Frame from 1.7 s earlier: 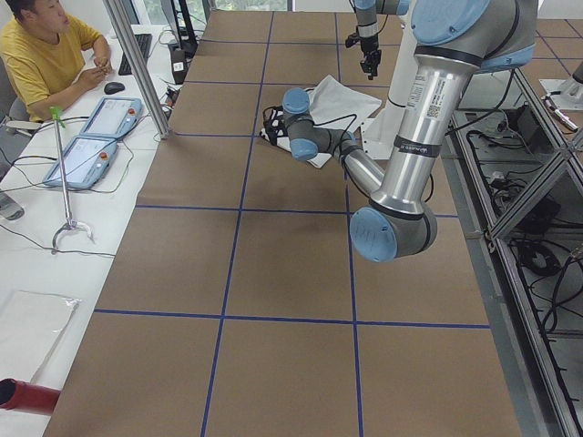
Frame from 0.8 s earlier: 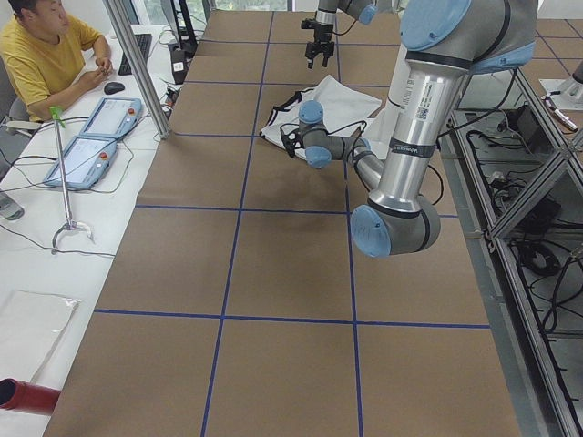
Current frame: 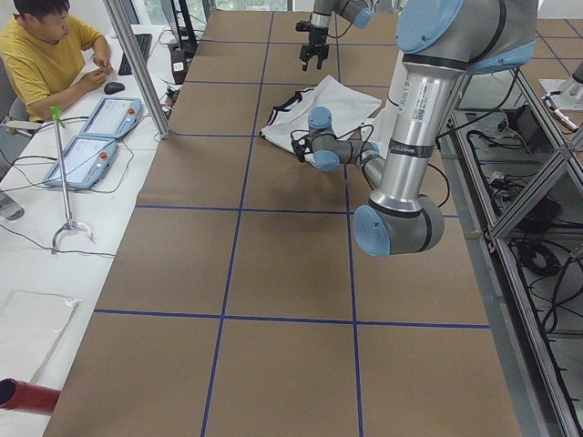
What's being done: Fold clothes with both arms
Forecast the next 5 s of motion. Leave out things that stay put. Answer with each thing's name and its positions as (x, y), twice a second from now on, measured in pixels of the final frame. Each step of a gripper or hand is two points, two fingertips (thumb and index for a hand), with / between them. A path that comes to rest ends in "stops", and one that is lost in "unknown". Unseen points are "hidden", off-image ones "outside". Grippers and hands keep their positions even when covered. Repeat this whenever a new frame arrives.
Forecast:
white shirt with black trim: (322, 118) (322, 118) (322, 119) (321, 120) (309, 125) (292, 131) (280, 135) (274, 137) (268, 138) stops
hand on the left: (100, 68)/(107, 73) (100, 68)/(106, 73) (100, 68)/(106, 73) (99, 68)/(106, 74) (99, 67)/(106, 73) (98, 66)/(104, 71) (95, 62)/(101, 67) (93, 56)/(97, 62) (90, 50)/(94, 56) (92, 46)/(97, 51) (94, 42)/(99, 46)
robot's left gripper: (321, 167)/(315, 155) (322, 169)/(316, 157) (321, 169)/(317, 161) (316, 164)/(315, 163) (288, 162)/(288, 161) (241, 158)/(241, 157) (211, 155)/(211, 155) (209, 150)/(208, 142) (230, 152)/(229, 136) (238, 158)/(237, 140) (239, 159)/(237, 141)
robot's right gripper: (305, 72)/(318, 71) (305, 73)/(318, 71) (305, 73)/(318, 71) (305, 73)/(318, 71) (305, 73)/(318, 71) (303, 74)/(316, 73) (299, 80)/(312, 79) (295, 91)/(307, 87) (285, 106)/(291, 98) (276, 120)/(279, 109) (272, 124)/(274, 112)

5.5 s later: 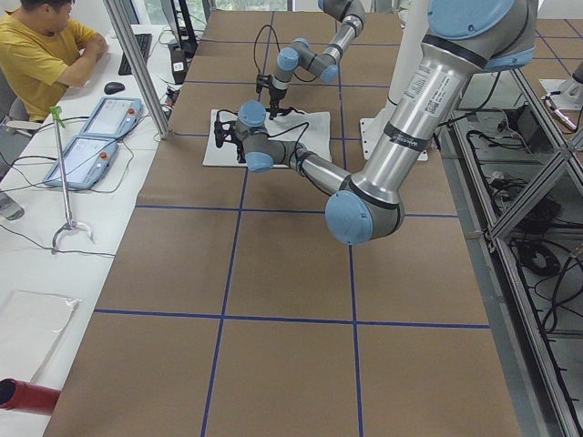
robot's right gripper: (271, 120)/(272, 107) (270, 108)/(271, 94) (280, 106)/(288, 95) (296, 113)/(308, 106) (304, 117)/(317, 113) (313, 121)/(326, 116) (317, 123)/(330, 117) (318, 123)/(330, 118) (317, 124)/(328, 119) (318, 124)/(325, 121) (321, 122)/(323, 122)

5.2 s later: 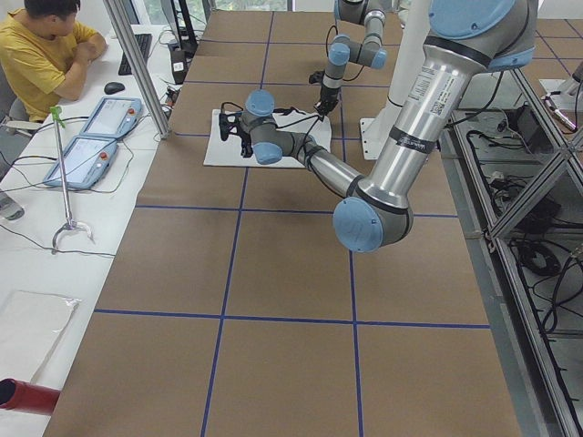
white shirt with black trim: (269, 138) (273, 137) (276, 137) (276, 137) (276, 137) (276, 137) (279, 135) (280, 133) (275, 134) (270, 136) (268, 136)
hand on the left: (87, 42)/(94, 45) (86, 42)/(93, 45) (85, 42)/(92, 44) (84, 41)/(91, 44) (85, 42)/(93, 45) (91, 46)/(98, 48) (92, 47)/(100, 49) (91, 45)/(98, 46) (92, 40)/(98, 41) (93, 35)/(98, 36) (88, 27)/(93, 28)
robot's left gripper: (244, 155)/(242, 136) (274, 154)/(268, 137) (315, 159)/(305, 145) (339, 164)/(328, 152) (340, 165)/(332, 155) (337, 165)/(334, 161) (338, 148)/(338, 147) (339, 119)/(338, 119) (303, 118)/(302, 117) (272, 129)/(271, 128) (244, 140)/(244, 139)
robot's right gripper: (322, 120)/(323, 119) (325, 116)/(326, 115) (328, 115)/(330, 115) (329, 115)/(330, 115) (329, 116)/(330, 115) (329, 116)/(330, 115) (331, 114)/(333, 113) (333, 96)/(334, 95) (303, 89)/(305, 89) (276, 97)/(278, 97) (253, 106)/(255, 105)

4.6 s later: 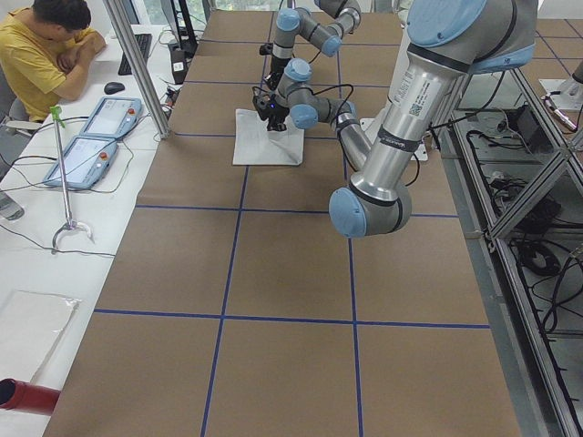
hand on the left: (93, 35)/(98, 36) (87, 27)/(92, 27) (82, 18)/(86, 18) (79, 17)/(83, 16) (78, 22)/(83, 21) (69, 22)/(74, 20) (59, 22)/(64, 17) (57, 26)/(62, 21) (55, 31)/(62, 25) (75, 38)/(84, 34) (86, 47)/(96, 47)
hand on the right: (62, 56)/(61, 67) (67, 60)/(66, 70) (73, 65)/(71, 73) outside outside outside (77, 66)/(77, 75) (77, 66)/(77, 75) (77, 66)/(77, 75) (83, 66)/(83, 74) (86, 64)/(88, 72)
robot's left gripper: (269, 130)/(268, 129) (241, 142)/(240, 140) (219, 160)/(214, 143) (215, 154)/(211, 135) (241, 132)/(240, 128) (268, 119)/(268, 119) (252, 127)/(252, 127) (224, 129)/(224, 129) (227, 125)/(227, 125) (253, 131)/(253, 131) (256, 142)/(256, 142)
robot's right gripper: (274, 98)/(276, 98) (251, 106)/(253, 105) (226, 94)/(238, 88) (223, 85)/(235, 78) (226, 78)/(237, 70) (228, 74)/(237, 66) (229, 74)/(238, 66) stops

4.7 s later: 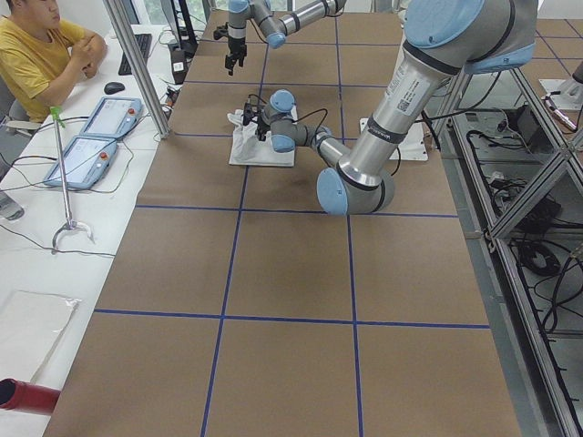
hand on the left: (83, 40)/(92, 38) (89, 52)/(98, 53) (94, 63)/(103, 66) (94, 61)/(103, 65) (95, 60)/(104, 63) (93, 59)/(102, 64) (90, 60)/(98, 65) (88, 59)/(95, 63) stops
hand on the right: (85, 66)/(86, 74) (88, 64)/(89, 71) (90, 62)/(92, 69) (90, 60)/(93, 66) (89, 58)/(94, 64) (90, 58)/(95, 65) stops
robot's left gripper: (258, 135)/(258, 135) (245, 144)/(245, 144) (215, 149)/(215, 149) (203, 151)/(203, 151) (199, 170)/(199, 169) (190, 197)/(191, 196) (190, 245)/(205, 224) (186, 266)/(203, 240) (198, 276)/(215, 248) (203, 285)/(218, 256) (205, 286)/(220, 258)
robot's right gripper: (232, 76)/(241, 68) (233, 76)/(242, 68) (236, 80)/(245, 72) (236, 77)/(245, 69) (242, 53)/(246, 45) (251, 24)/(253, 16) (262, 11)/(263, 3) (270, 9)/(271, 2) (272, 8)/(273, 1) (273, 8)/(274, 0) (277, 8)/outside

